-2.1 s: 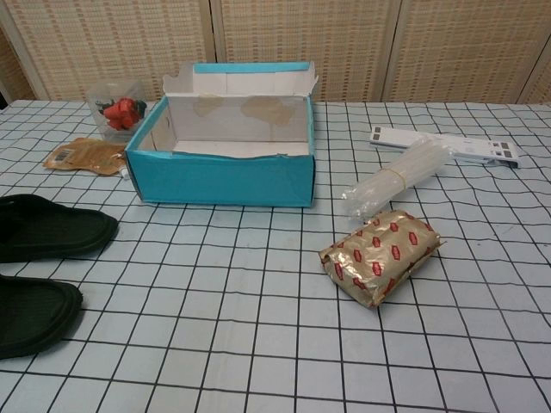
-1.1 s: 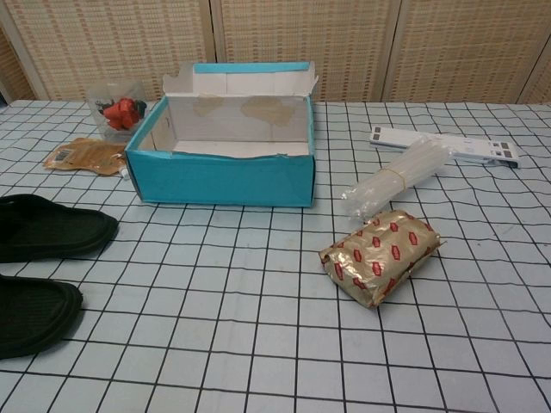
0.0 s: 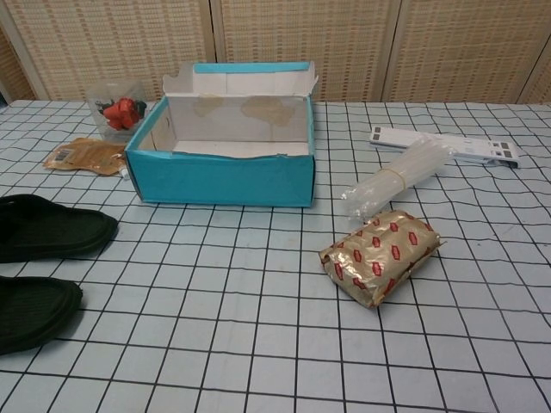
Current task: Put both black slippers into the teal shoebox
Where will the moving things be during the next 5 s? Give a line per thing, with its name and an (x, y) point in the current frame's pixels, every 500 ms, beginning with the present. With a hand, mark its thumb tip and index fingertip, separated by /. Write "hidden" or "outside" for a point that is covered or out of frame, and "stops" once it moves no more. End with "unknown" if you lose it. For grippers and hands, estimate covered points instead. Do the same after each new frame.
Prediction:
black slipper: (4, 313) (6, 282) (34, 176) (94, 90) (176, 80) (231, 96) (230, 86) (226, 91) (224, 91) (220, 90) (214, 86)
left robot hand: outside outside outside (59, 85)/(86, 64) (147, 78)/(168, 59) (205, 94)/(223, 77) (205, 84)/(225, 69) (201, 89)/(222, 73) (200, 89)/(220, 73) (198, 85)/(228, 64) (195, 77)/(220, 47)
right robot hand: outside outside outside outside outside (494, 206)/(442, 99) (339, 125)/(303, 49) (299, 106)/(274, 52) (287, 116)/(277, 83) (279, 106)/(276, 86) (276, 105)/(274, 84)

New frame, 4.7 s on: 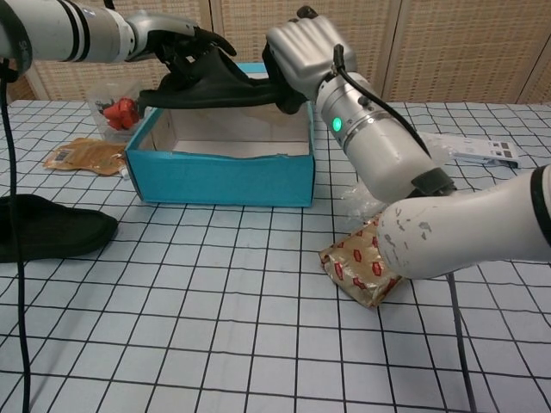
black slipper: (217, 85) (213, 86) (205, 83) (233, 108) (228, 112) (212, 112) (211, 126) (228, 131) (236, 140) stops
teal shoebox: (226, 146) (226, 146) (226, 146) (226, 146) (226, 146) (220, 146) (212, 147) (219, 150) stops
left robot hand: (198, 79)/(236, 54) (194, 76)/(210, 43) (191, 69)/(198, 36) (180, 49)/(194, 13) (164, 64)/(185, 27) (147, 88)/(174, 50) (139, 92)/(167, 55) (129, 91)/(160, 53) (125, 91)/(158, 52) (85, 111)/(126, 65) (25, 178)/(56, 125)
right robot hand: (279, 104)/(275, 83) (275, 105)/(273, 84) (279, 104)/(278, 84) (292, 99)/(286, 81) (285, 104)/(280, 84) (269, 114)/(266, 91) (275, 132)/(259, 65) (294, 130)/(276, 60) (325, 97)/(296, 23) (410, 104)/(369, 8) outside

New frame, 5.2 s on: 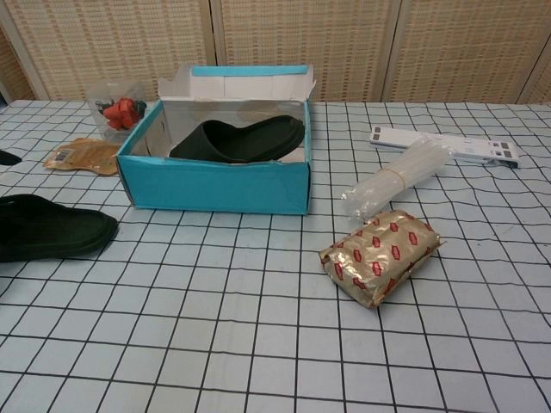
black slipper: (237, 143) (237, 143) (237, 143) (237, 143) (237, 143) (237, 143) (237, 143) (237, 143) (228, 170) (219, 172) (214, 182)
black slipper: (36, 229) (36, 229) (34, 228) (26, 226) (13, 166) (103, 24) (229, 60) (236, 98) (226, 140) (214, 140) (207, 144)
teal shoebox: (221, 151) (221, 151) (221, 151) (221, 151) (221, 151) (221, 151) (221, 151) (221, 151) (212, 159) (203, 161) (199, 171)
left robot hand: (0, 215)/(22, 160) (0, 228)/(22, 180) (0, 232)/(41, 193) (0, 232)/(33, 205) (0, 176)/(10, 148) (47, 43)/(73, 4) (205, 73)/(236, 46) (224, 108)/(250, 89) (214, 148)/(238, 127) (202, 146)/(228, 124) (195, 145)/(229, 118)

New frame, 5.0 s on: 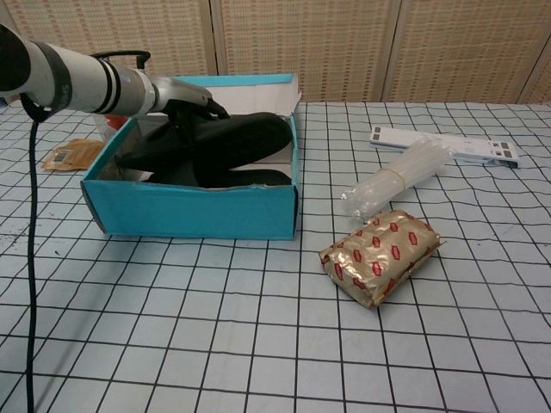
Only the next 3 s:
black slipper: (214, 182) (213, 176) (213, 176) (207, 178) (203, 183) (196, 186) (193, 190)
black slipper: (207, 144) (207, 139) (207, 141) (201, 148) (184, 161) (176, 167) (175, 164)
teal shoebox: (199, 171) (200, 166) (200, 166) (194, 168) (183, 172) (176, 175) (174, 179)
clear container with red rose: (119, 111) (119, 111) (119, 111) (119, 111) (109, 110) (104, 109) (103, 109)
left robot hand: (195, 145)/(229, 118) (188, 126)/(226, 92) (205, 118)/(222, 102) (209, 138)/(217, 127) (214, 147)/(220, 140) (212, 155)/(218, 147) (197, 100)/(211, 58)

